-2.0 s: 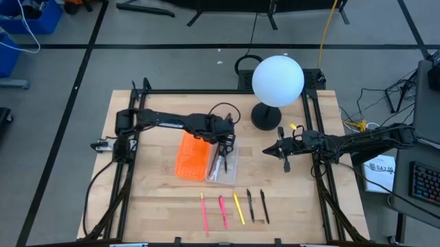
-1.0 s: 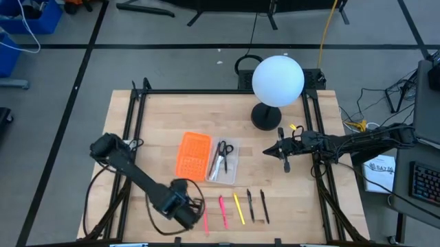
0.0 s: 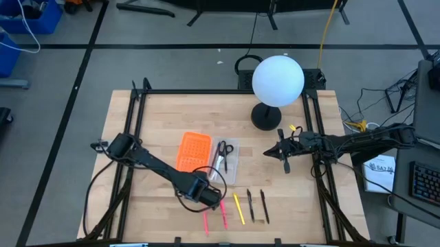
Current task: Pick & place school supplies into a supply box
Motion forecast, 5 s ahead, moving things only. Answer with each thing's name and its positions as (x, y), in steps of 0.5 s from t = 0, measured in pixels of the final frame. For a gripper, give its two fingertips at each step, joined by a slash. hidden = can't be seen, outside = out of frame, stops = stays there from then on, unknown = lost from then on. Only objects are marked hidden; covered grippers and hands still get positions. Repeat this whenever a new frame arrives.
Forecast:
thin pink pencil: (204, 215) (204, 215) (204, 215) (204, 215) (204, 215) (203, 214) (200, 210) (205, 195) (212, 170) (215, 158) (215, 157)
robot's left gripper: (198, 195)/(205, 197) (196, 193)/(204, 195) (197, 196)/(205, 198) (196, 198)/(204, 200) (198, 200)/(206, 201) (199, 197)/(205, 197) (202, 196)/(203, 196) (210, 182)/(210, 182) (219, 149)/(219, 149) (221, 144)/(221, 145) (220, 143)/(221, 143)

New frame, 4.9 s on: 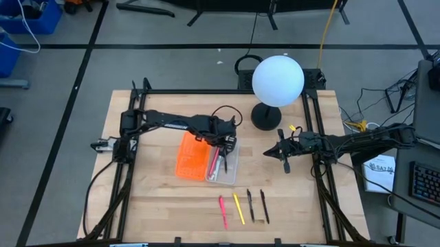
robot's left gripper: (220, 142)/(221, 143) (220, 144)/(220, 144) (219, 143)/(220, 144) (219, 144)/(219, 144) (217, 144)/(218, 144) (217, 143)/(222, 145) (196, 152)/(197, 152) (198, 168)/(198, 168) (200, 170)/(200, 170) (206, 174)/(206, 174) (210, 175)/(210, 175)

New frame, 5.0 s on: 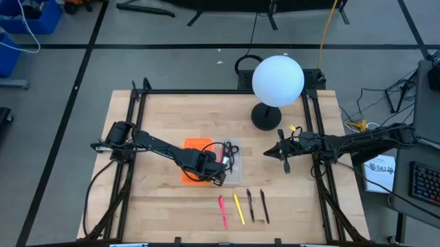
slim black pen: (265, 207) (265, 207) (265, 207) (265, 207) (265, 207) (265, 207) (265, 207) (265, 207) (265, 207) (262, 201) (255, 188)
robot's left gripper: (210, 175)/(210, 175) (208, 170)/(209, 171) (208, 152)/(208, 152) (190, 157)/(190, 157) (182, 153)/(182, 153) (181, 146)/(181, 147) stops
robot's right gripper: (263, 153)/(263, 153) (263, 153)/(263, 153) (263, 154)/(263, 154) (263, 153)/(263, 153) (263, 151)/(263, 151) (262, 149)/(262, 149) (261, 182)/(261, 182) (266, 210)/(266, 210) (262, 207)/(269, 204) (266, 210)/(272, 207) (273, 207)/(274, 207)

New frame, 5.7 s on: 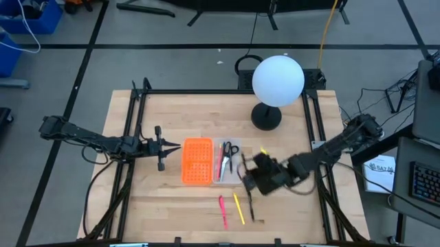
slim black pen: (246, 170) (229, 162) (220, 157) (223, 156) (225, 156) (223, 156) (219, 158) stops
robot's right gripper: (246, 173)/(247, 173) (225, 154)/(226, 153) (218, 160)/(218, 159) (221, 158)/(221, 158) (225, 159)/(225, 158) (225, 158)/(226, 158) (222, 158)/(224, 157) (223, 152)/(225, 150) (252, 179)/(253, 179) (256, 201)/(256, 201) (239, 211)/(239, 211)

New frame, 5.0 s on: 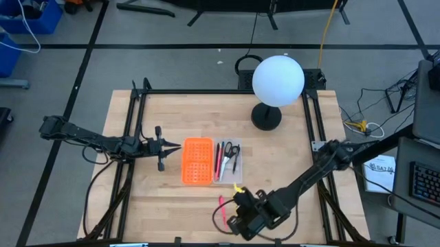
black retractable pen: hidden hidden hidden hidden hidden (248, 204) (243, 186) (227, 162) hidden hidden (225, 160)
robot's right gripper: (239, 211)/(239, 211) (251, 213)/(251, 213) (248, 211)/(255, 209) (251, 213)/(258, 211) (259, 212)/(264, 209) (259, 209)/(260, 209) (245, 189)/(246, 188) (226, 166)/(227, 165) (224, 164)/(225, 164) (225, 166)/(226, 166) (225, 167)/(228, 167)

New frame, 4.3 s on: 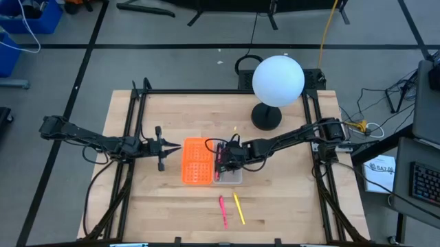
robot's left gripper: (181, 146)/(181, 148) (181, 146)/(181, 148) (181, 146)/(181, 148) (181, 145)/(181, 147) (179, 138)/(180, 141) (179, 136)/(179, 138) (179, 137)/(180, 139) (178, 135)/(179, 137) (184, 148)/(184, 148) (202, 183)/(202, 183) (218, 208)/(218, 208)
robot's right gripper: (224, 166)/(225, 166) (226, 166)/(227, 166) (224, 167)/(227, 166) (232, 161)/(233, 159) (239, 162)/(239, 162) (243, 161)/(243, 161) (259, 152)/(259, 152) (267, 157)/(267, 157) (268, 157)/(268, 157) (268, 157)/(268, 157) (270, 164)/(270, 164)

